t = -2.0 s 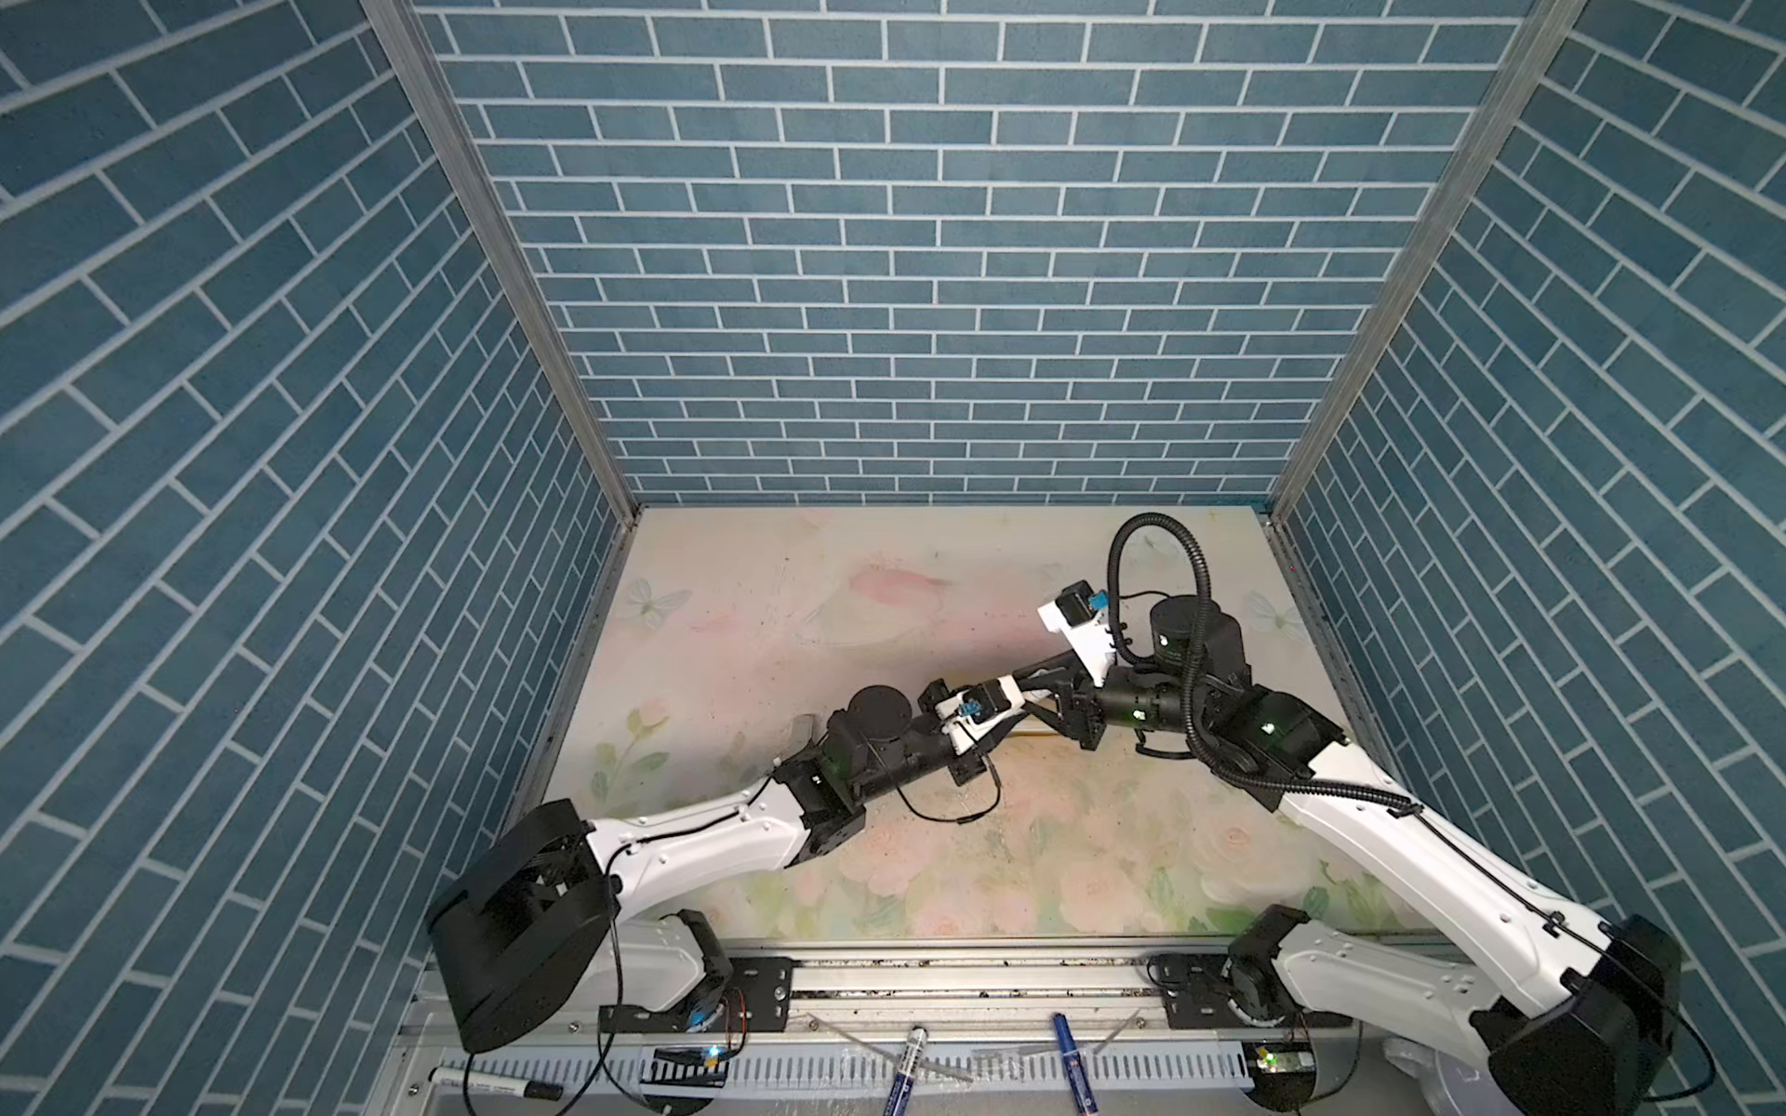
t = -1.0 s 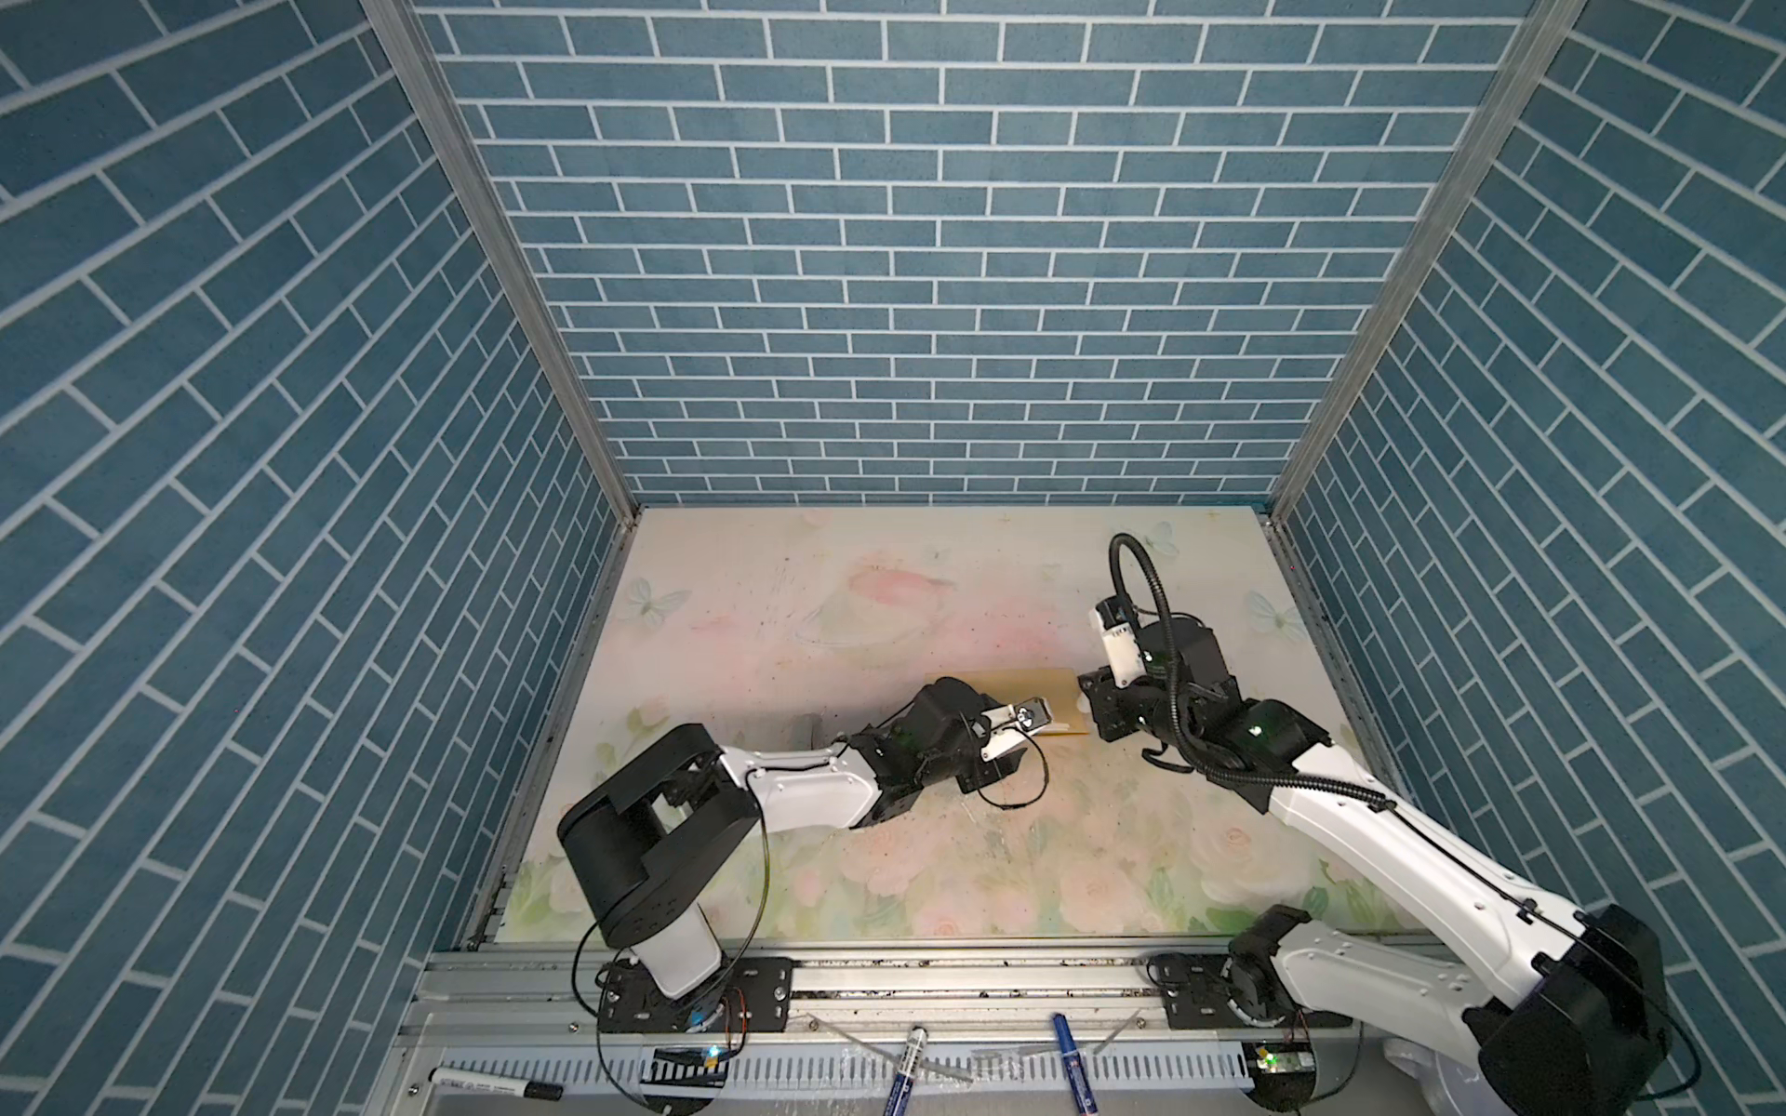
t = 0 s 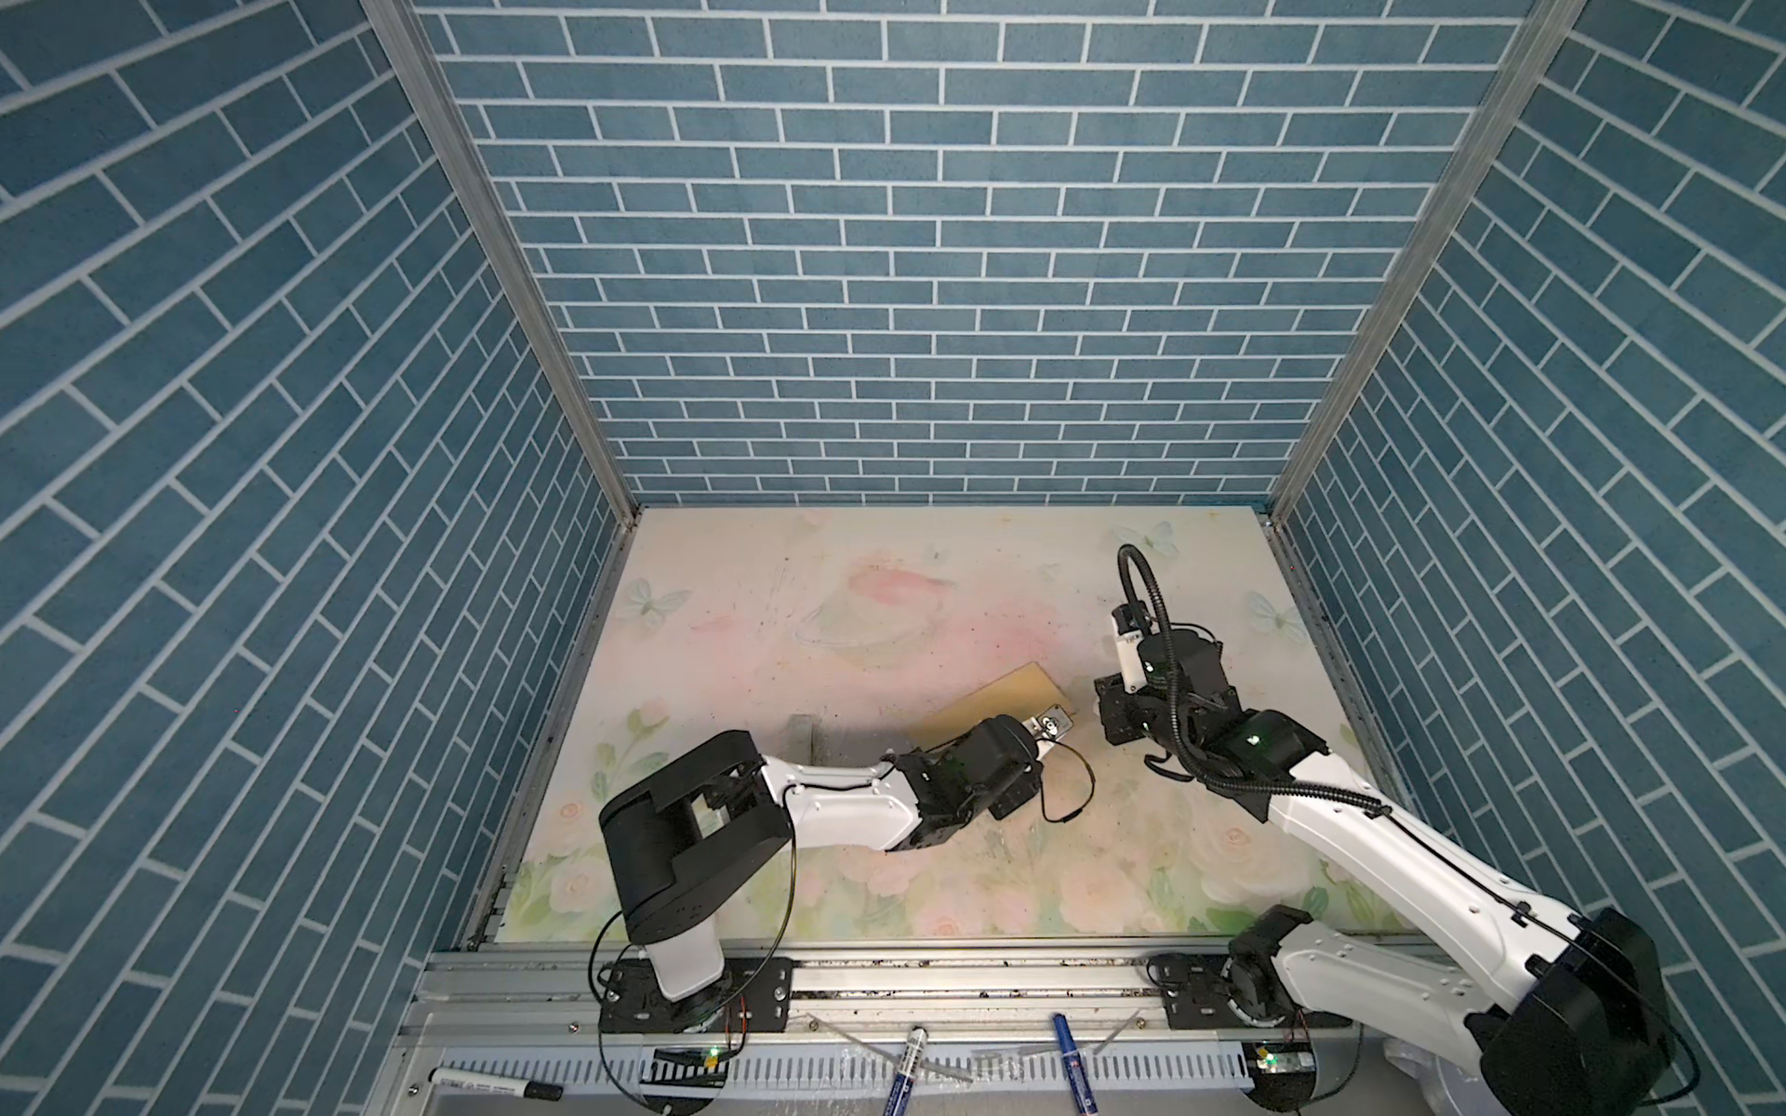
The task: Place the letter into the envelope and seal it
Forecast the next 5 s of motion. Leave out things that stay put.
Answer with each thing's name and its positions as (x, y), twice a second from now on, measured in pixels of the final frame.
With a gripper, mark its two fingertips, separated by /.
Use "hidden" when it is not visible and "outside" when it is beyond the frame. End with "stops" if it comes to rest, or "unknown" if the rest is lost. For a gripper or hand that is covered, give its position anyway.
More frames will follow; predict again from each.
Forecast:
robot's left gripper: (1022, 745)/(1022, 746) (1029, 733)/(1056, 759) (965, 707)/(974, 709) (967, 736)/(968, 736) stops
robot's right gripper: (1099, 683)/(1117, 679) (1091, 668)/(1108, 664) (1041, 675)/(1056, 670) (1004, 692)/(1019, 686) (982, 700)/(996, 693) (971, 708)/(984, 700) (969, 711)/(983, 704) (975, 707)/(989, 700) (978, 703)/(993, 696) stops

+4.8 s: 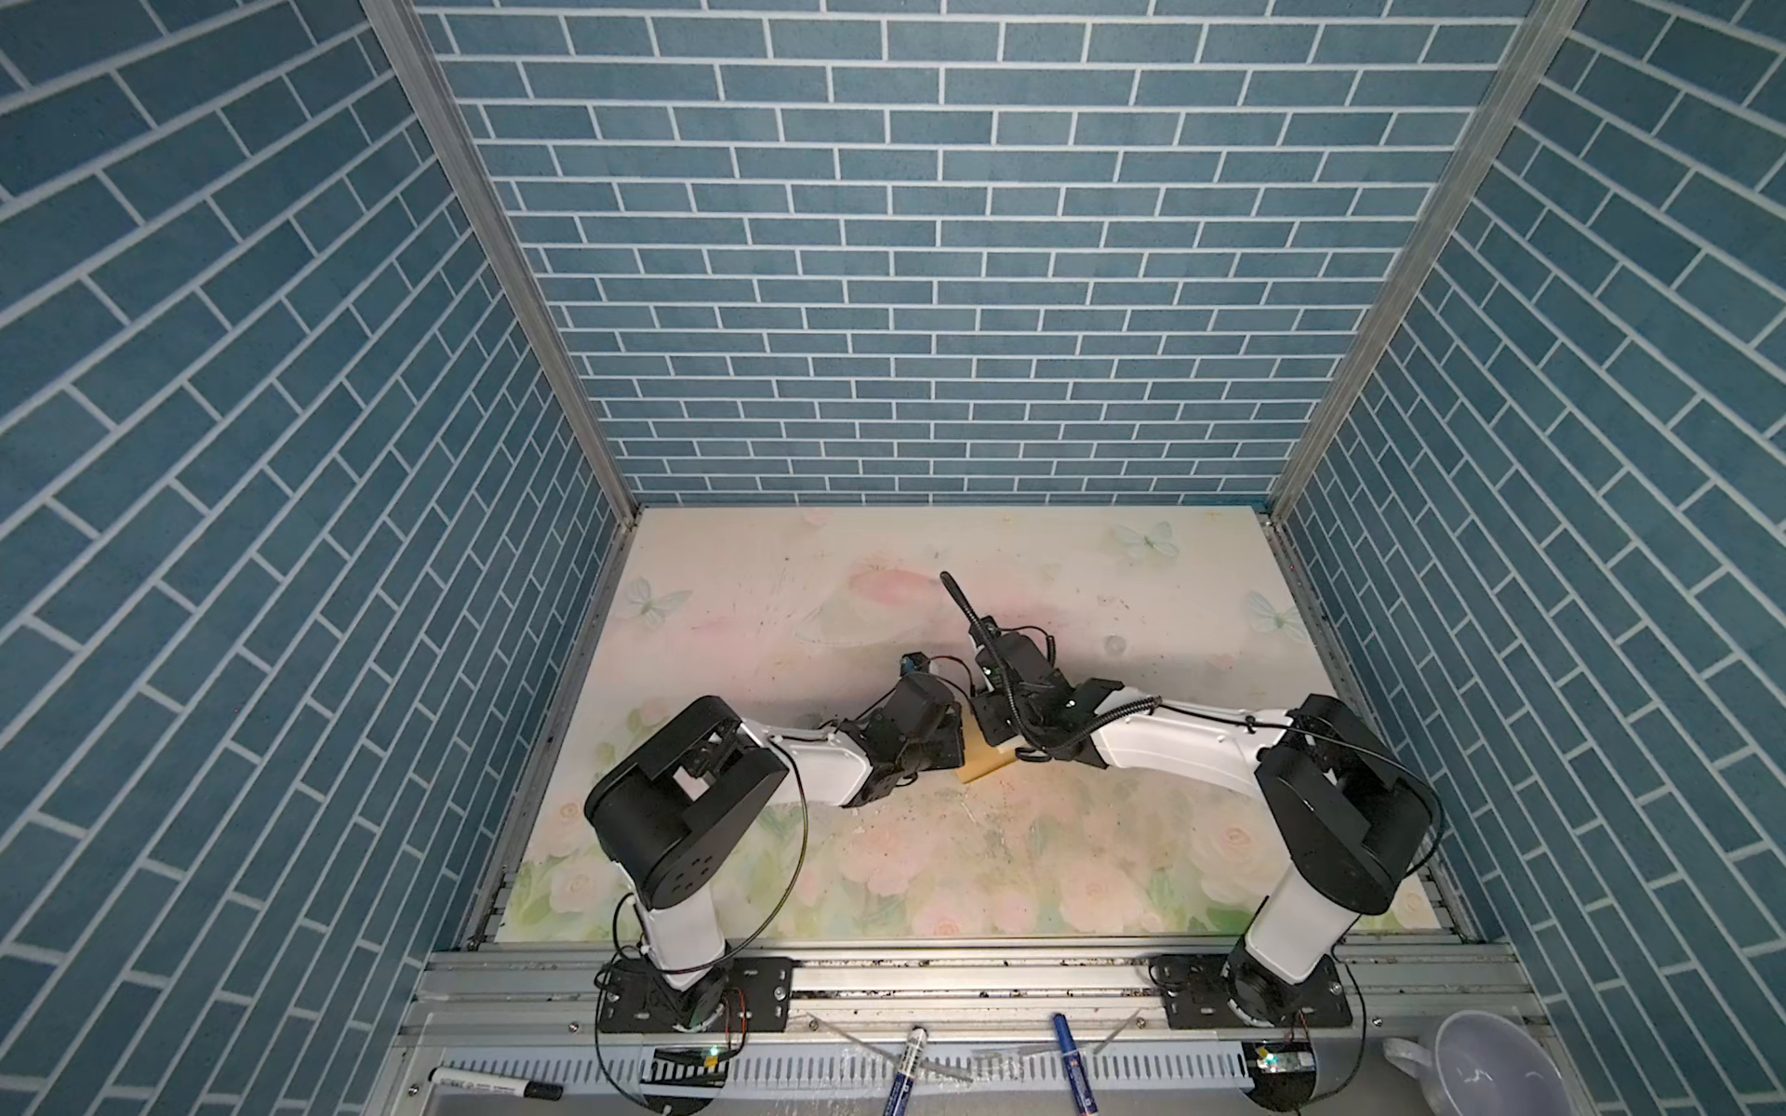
robot's right gripper: (985, 697)/(1000, 690) (993, 692)/(1007, 685) (999, 687)/(1014, 681) (1004, 683)/(1019, 677) (1011, 680)/(1026, 675) (1027, 674)/(1042, 668) (1042, 666)/(1057, 661) (1057, 639)/(1074, 635) (1025, 666)/(1040, 661) (1000, 700)/(1014, 694) (998, 691)/(1013, 685)

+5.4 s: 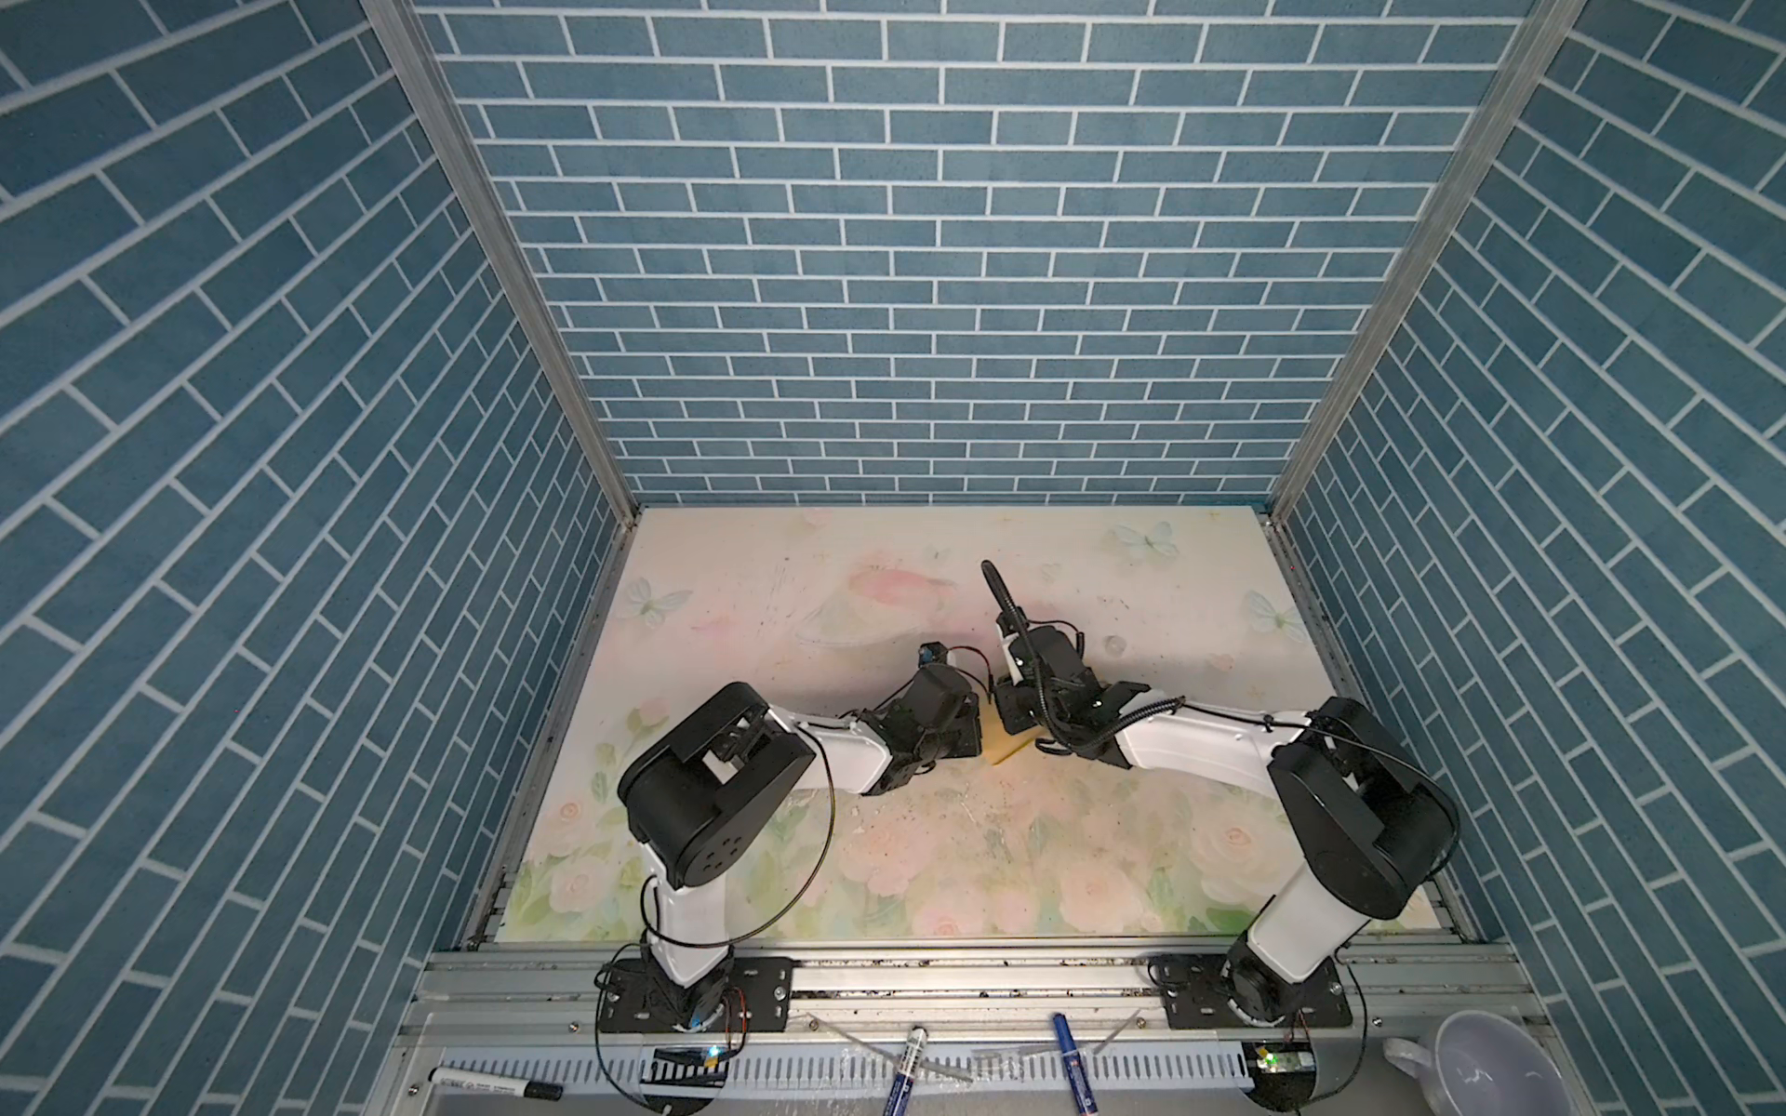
brown paper envelope: (1041, 709) (1041, 703) (1049, 690) (1053, 685) (1019, 706) (1007, 723) (1007, 720) (1013, 712) stops
robot's right gripper: (1003, 685)/(1018, 679) (1015, 675)/(1029, 670) (1050, 654)/(1065, 651) (1048, 654)/(1062, 651) (999, 681)/(1014, 676) (989, 690)/(1003, 684) (997, 686)/(1011, 680) (1002, 680)/(1017, 674) (1019, 667)/(1034, 662) (1024, 638)/(1039, 633) (1005, 665)/(1019, 660)

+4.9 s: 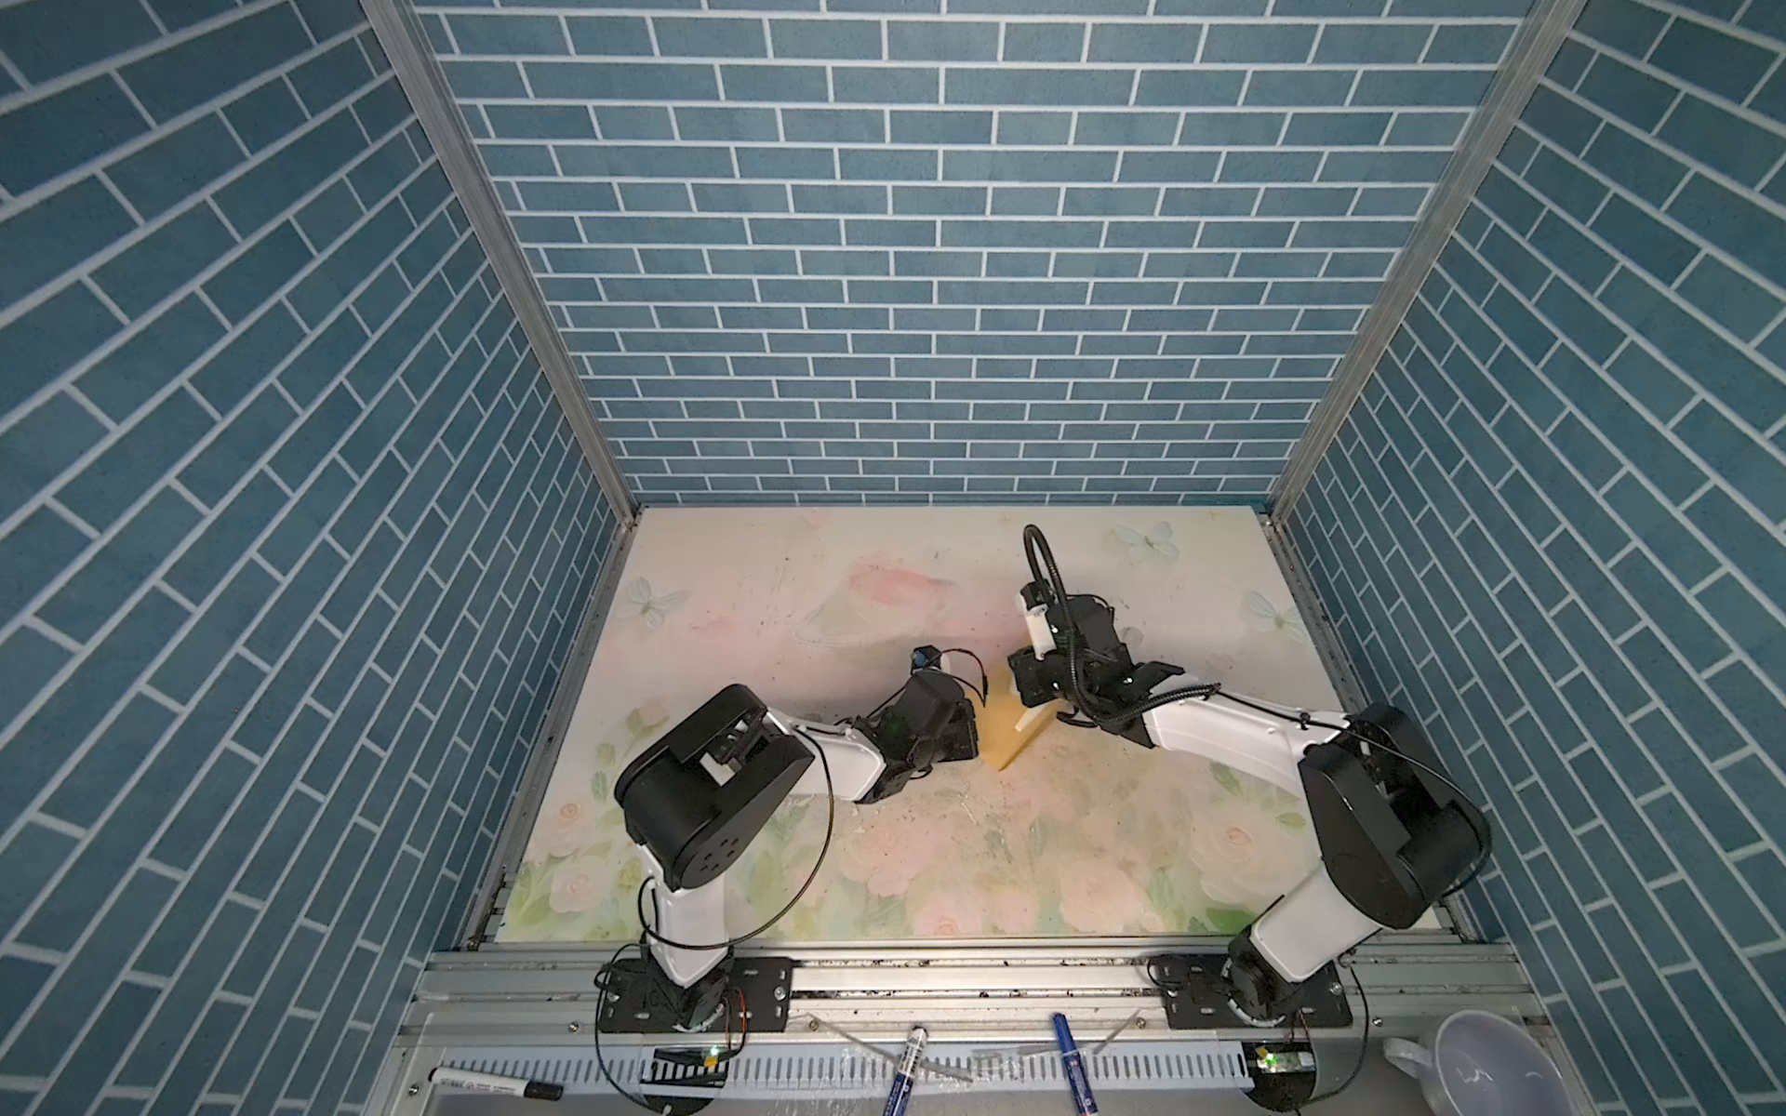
white glue stick: hidden hidden hidden hidden hidden hidden hidden (1038, 633) (1052, 603) stops
robot's left gripper: (968, 726)/(969, 726) (969, 726)/(970, 726) (970, 725)/(971, 725) (973, 723)/(974, 722) (974, 721)/(975, 721) (975, 720)/(976, 720) (975, 721)/(976, 720) (975, 720)/(976, 720) (974, 722)/(975, 722) (972, 658)/(1009, 653) (979, 659)/(1011, 628)
robot's right gripper: (1010, 661)/(1024, 656) (989, 673)/(1003, 667) (989, 671)/(1003, 664) (992, 665)/(1006, 658) (995, 658)/(1009, 652) (1003, 645)/(1016, 640) (1015, 630)/(1029, 626) (1027, 618)/(1042, 615) (1049, 577)/(1062, 577) stops

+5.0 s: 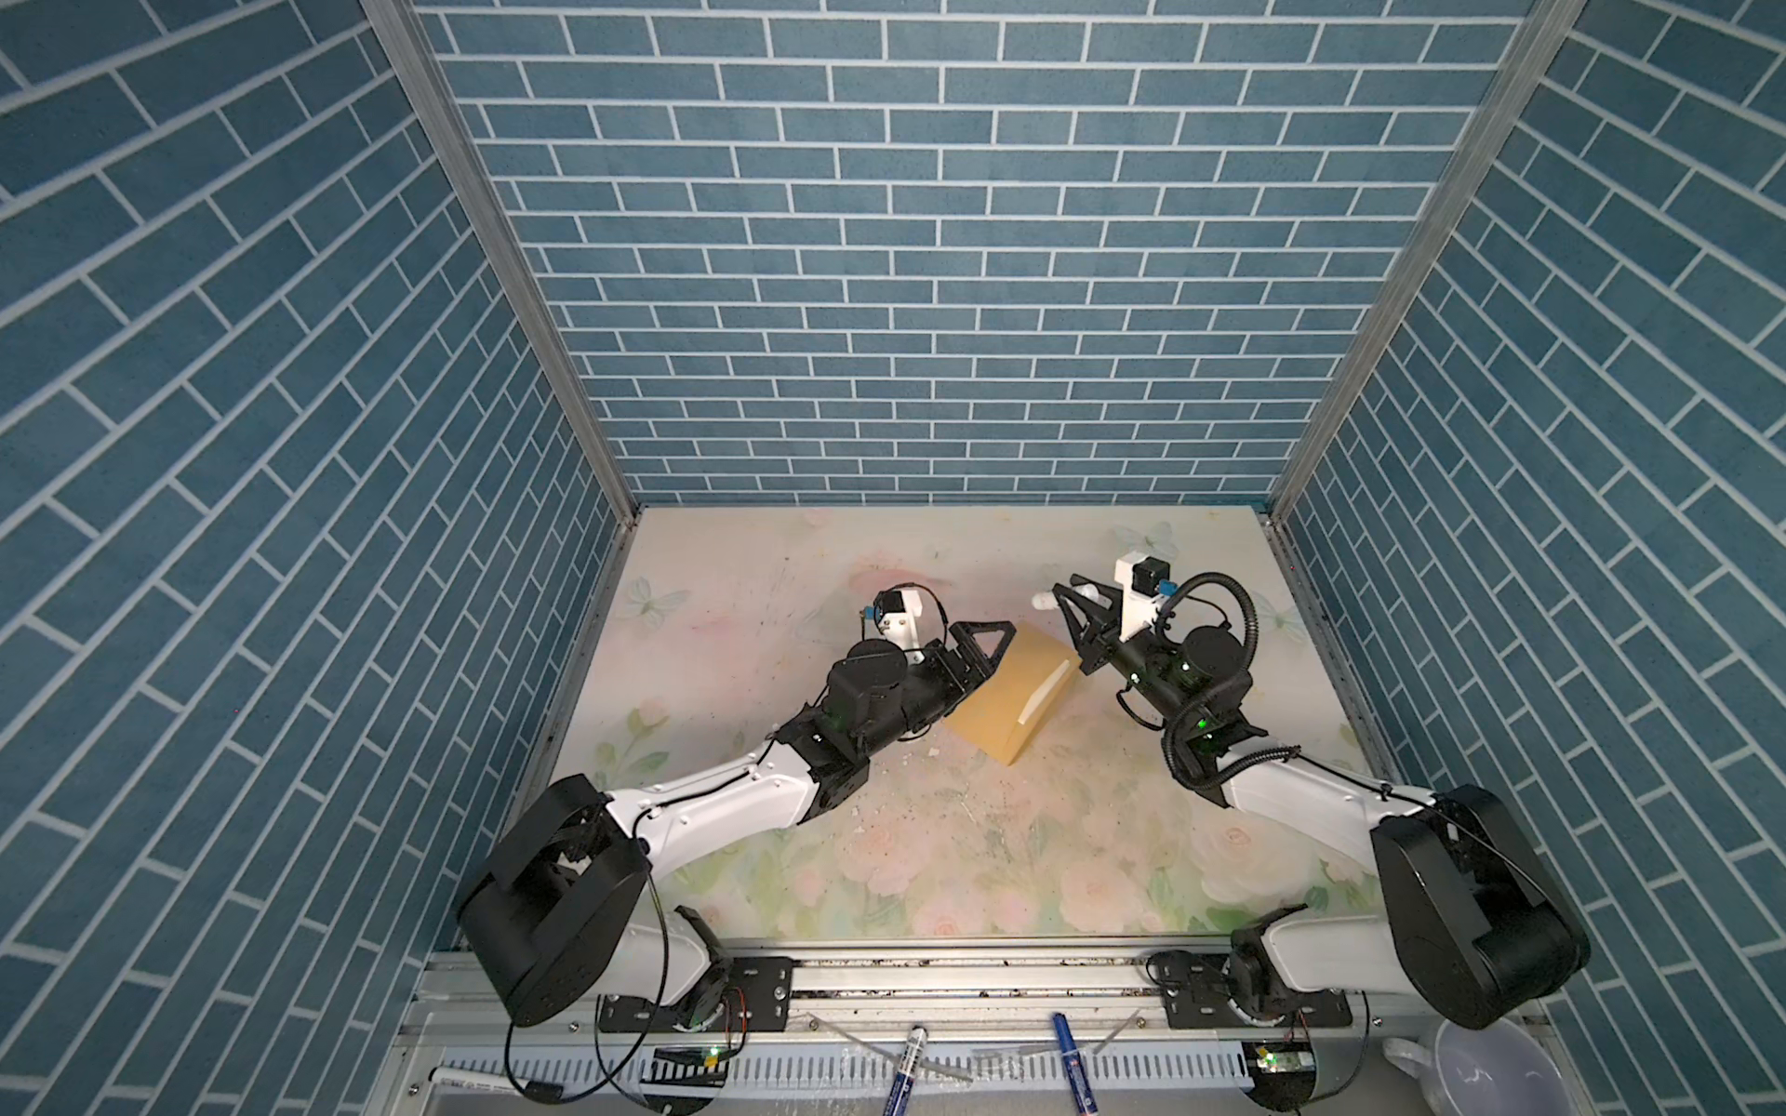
brown paper envelope: (1016, 695) (1016, 695) (1016, 695) (1016, 695) (1016, 695) (1016, 695) (1016, 695) (1014, 695) (1015, 697) (1022, 716) (1028, 735)
white glue stick: (1055, 600) (1047, 604) (1032, 609) (1025, 618) (1024, 619) (1012, 627) (956, 664) hidden hidden hidden hidden
robot's left gripper: (979, 659)/(1011, 628) (989, 658)/(1007, 615) (1000, 653)/(997, 600) (1020, 639)/(1008, 596) (1017, 611)/(1011, 594) (1006, 610)/(1004, 596) (936, 622)/(951, 617) (930, 651)/(947, 653) (930, 651)/(947, 653) (937, 657)/(954, 661) (955, 682)/(972, 687)
robot's right gripper: (1057, 587)/(1070, 580) (1046, 595)/(1060, 585) (1024, 604)/(1037, 593) (1008, 613)/(1022, 601) (1007, 613)/(1021, 600) (1000, 629)/(1040, 596) (1048, 650)/(1103, 638) (1052, 687)/(1102, 694) (1067, 701)/(1087, 706) (1073, 701)/(1074, 701) (1046, 698)/(1063, 693)

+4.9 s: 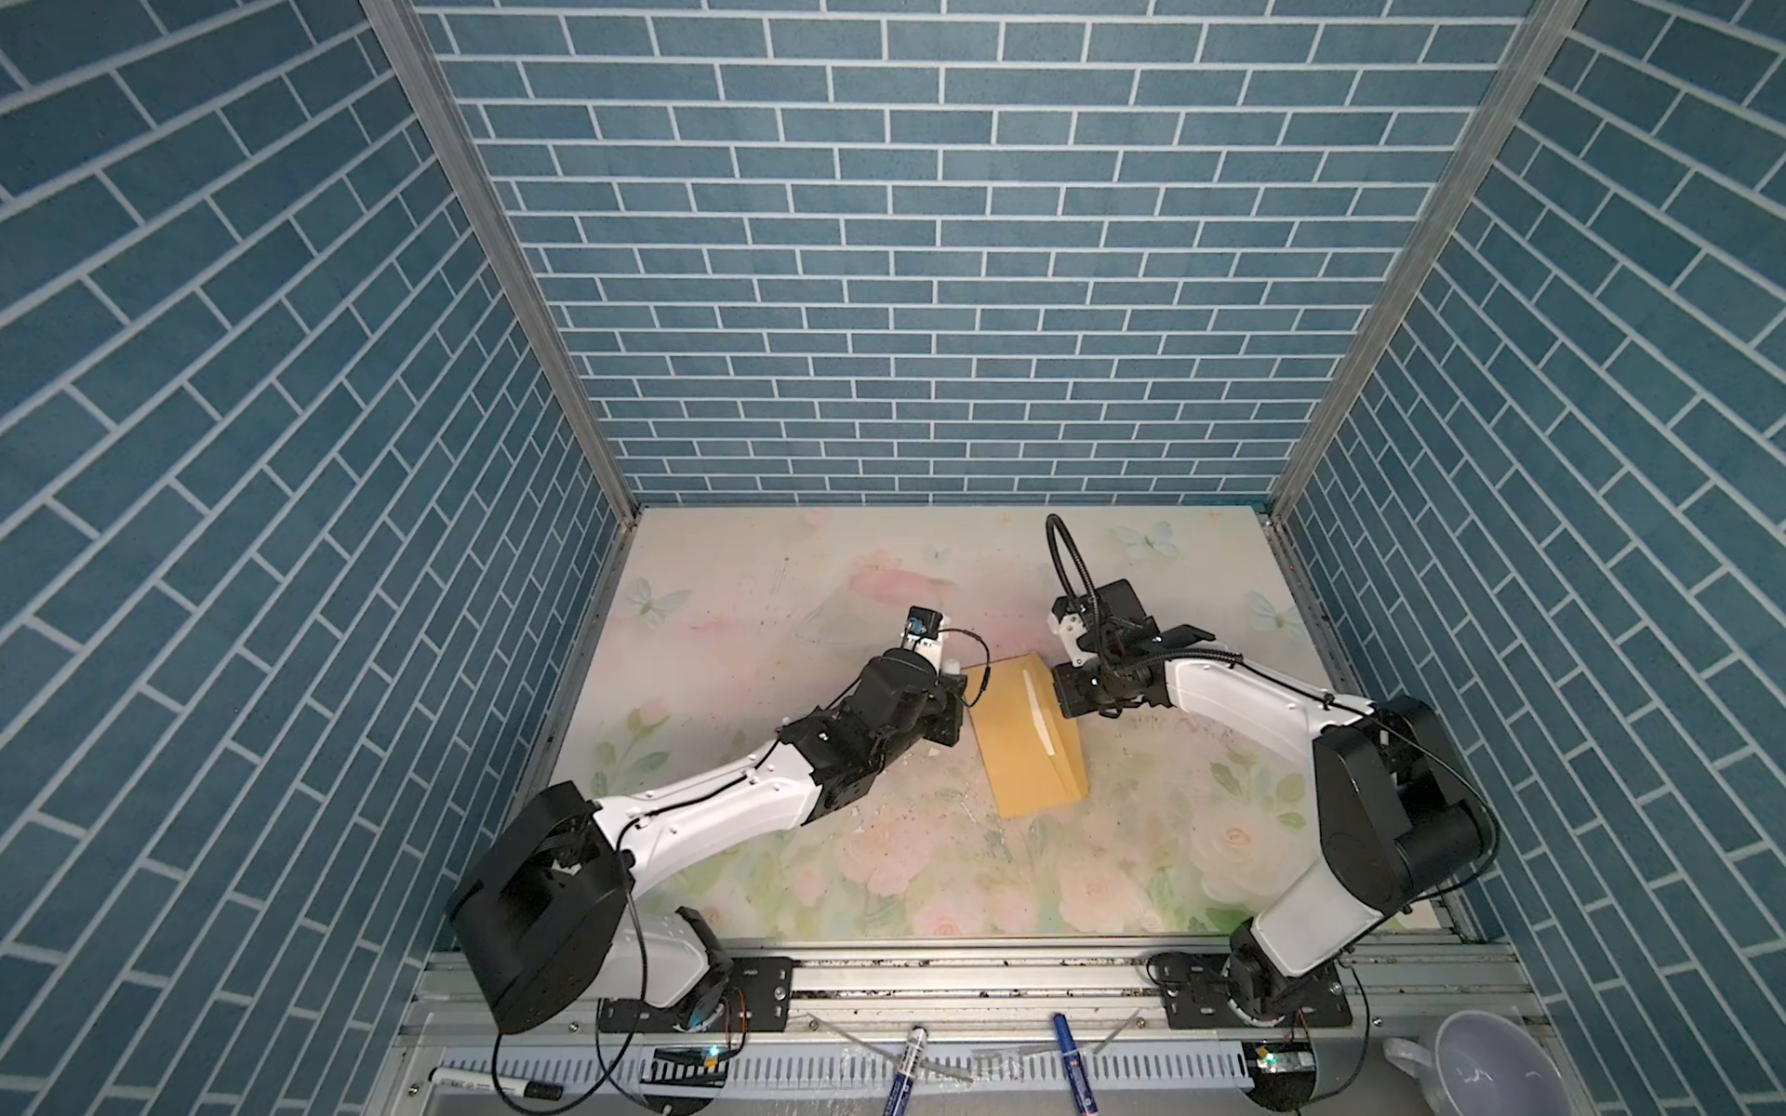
robot's left gripper: (948, 675)/(966, 680) (965, 694)/(981, 698) (977, 698)/(992, 702) (982, 698)/(997, 701) (982, 697)/(998, 700) (982, 697)/(998, 700) (984, 696)/(999, 699) (985, 683)/(1001, 685) stops
robot's right gripper: (1059, 695)/(1062, 693) (1069, 660)/(1093, 657) (1087, 695)/(1088, 695) (1060, 704)/(1061, 704) (1043, 709)/(1044, 709) (1033, 720)/(1034, 720) (1021, 721)/(1021, 722) (1016, 723)/(1017, 723) (1017, 724)/(1018, 724) (1019, 728)/(1020, 728) (1024, 737)/(1025, 737)

